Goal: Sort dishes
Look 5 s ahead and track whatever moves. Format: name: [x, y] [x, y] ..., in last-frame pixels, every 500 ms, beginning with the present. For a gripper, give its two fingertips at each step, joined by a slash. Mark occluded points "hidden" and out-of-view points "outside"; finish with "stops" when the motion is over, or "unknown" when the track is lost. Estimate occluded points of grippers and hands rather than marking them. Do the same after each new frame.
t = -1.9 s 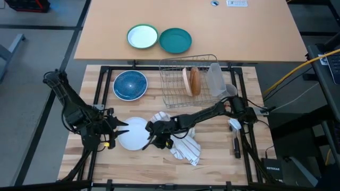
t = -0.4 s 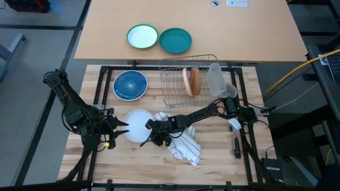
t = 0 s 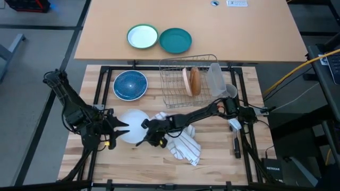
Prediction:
white plate: [134, 126] [129, 115] [132, 95] [138, 65] [157, 61] [164, 72] [159, 70] [170, 69] [184, 68] [198, 68] [200, 80]
robot's left gripper: [129, 126]/[130, 131] [127, 128]/[126, 133] [122, 121]/[122, 127] [135, 124]/[136, 128] [142, 121]/[143, 124] [146, 122]/[147, 126] [150, 124]/[151, 128] stops
robot's right gripper: [145, 138]/[145, 138] [139, 130]/[139, 129] [143, 111]/[143, 111] [147, 85]/[147, 85] [163, 72]/[163, 72] [169, 83]/[169, 83] [162, 85]/[162, 85] [166, 91]/[166, 91] [183, 88]/[183, 88] [200, 83]/[200, 83] [201, 94]/[201, 93]

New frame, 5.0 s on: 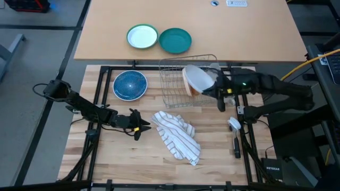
white plate: [200, 80] [181, 76] [172, 79] [172, 80] [173, 81] [174, 82] [173, 81] [173, 81] [174, 80] stops
robot's right gripper: [201, 94]/[201, 93] [184, 91]/[184, 91] [173, 92]/[173, 92] [171, 89]/[171, 89] [170, 90]/[170, 90] [171, 92]/[171, 92] [170, 89]/[170, 89] [171, 87]/[171, 87] [172, 82]/[173, 82] [173, 84]/[173, 83] [172, 86]/[174, 84]

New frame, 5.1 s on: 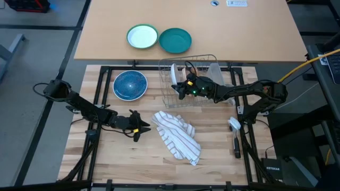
robot's left gripper: [150, 126]/[151, 129] [150, 126]/[151, 129] [151, 126]/[151, 129] [151, 125]/[151, 129] [151, 125]/[151, 129] [151, 122]/[151, 126] [144, 101]/[145, 105] [133, 92]/[135, 94] [129, 96]/[131, 99] stops
robot's right gripper: [172, 87]/[174, 85] [173, 89]/[175, 87] [179, 88]/[181, 86] [177, 87]/[179, 84] [182, 88]/[184, 85] [186, 85]/[188, 81] [187, 88]/[188, 84] [177, 104]/[177, 98] [166, 110]/[166, 105] [165, 116]/[164, 111] [164, 116]/[164, 111]

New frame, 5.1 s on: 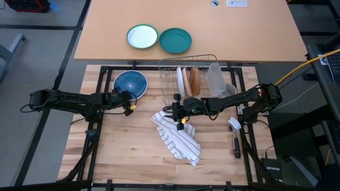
blue patterned bowl: [130, 85] [130, 85] [130, 85] [130, 85] [130, 85] [130, 86] [131, 90] [132, 95] [132, 98] stops
white shallow bowl: [130, 86] [130, 86] [130, 86] [130, 86] [130, 86] [130, 87] [131, 91] [132, 95] [132, 99] stops
robot's left gripper: [130, 97]/[132, 100] [132, 96]/[134, 100] [130, 92]/[134, 97] [132, 96]/[135, 101] [131, 96]/[134, 101] [133, 98]/[133, 99] [137, 106]/[137, 106] [140, 113]/[140, 113] [137, 98]/[137, 98] [125, 88]/[125, 88] [126, 93]/[126, 93]
robot's right gripper: [164, 116]/[164, 111] [164, 115]/[164, 110] [164, 115]/[164, 110] [164, 115]/[164, 110] [164, 115]/[164, 110] [164, 115]/[164, 110] [164, 115]/[164, 110] [164, 115]/[164, 110] [164, 118]/[163, 113] [156, 125]/[155, 121] [150, 125]/[149, 121]

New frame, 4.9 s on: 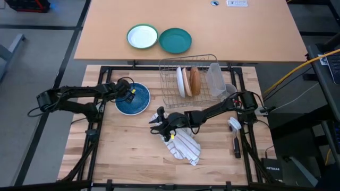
blue patterned bowl: [132, 99] [132, 103] [130, 105] [130, 105] [129, 105] [126, 103] [125, 103] [124, 102] [123, 98] [123, 95] [131, 92]
robot's left gripper: [125, 92]/[125, 92] [132, 98]/[132, 98] [133, 99]/[133, 99] [133, 99]/[133, 99] [133, 99]/[133, 99] [134, 99]/[134, 99] [134, 100]/[134, 100] [134, 100]/[134, 100] [135, 102]/[135, 102] [135, 103]/[135, 103] [136, 107]/[136, 107]
robot's right gripper: [151, 127]/[149, 123] [151, 121]/[150, 117] [149, 117]/[148, 113] [138, 120]/[137, 116] [136, 119]/[135, 115] [138, 113]/[138, 109] [137, 113]/[137, 111] [136, 120]/[135, 118] [135, 121]/[135, 119] [137, 115]/[136, 113] [138, 120]/[138, 118]

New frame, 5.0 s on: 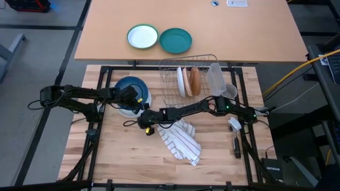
blue patterned bowl: [131, 92] [134, 99] [138, 113] [140, 121] [137, 123] [137, 123] [137, 123] [137, 123] [136, 123] [136, 123] [135, 126]
white shallow bowl: [133, 101] [135, 110] [134, 121] [133, 128] [131, 130] stops
robot's left gripper: [136, 107]/[136, 107] [137, 116]/[137, 116] [135, 129]/[135, 129] [131, 137]/[131, 137] [131, 137]/[131, 137] [131, 137]/[131, 137] [131, 137]/[131, 137] [131, 137]/[131, 137] [131, 137]/[131, 137] [131, 137]/[131, 137] [134, 138]/[134, 138]
robot's right gripper: [138, 120]/[138, 118] [141, 129]/[140, 128] [142, 140]/[141, 139] [146, 143]/[145, 141] [151, 138]/[150, 137] [152, 139]/[150, 137] [153, 131]/[149, 128] [152, 130]/[149, 128] [151, 124]/[148, 122] [149, 125]/[148, 124] [147, 128]/[147, 128]

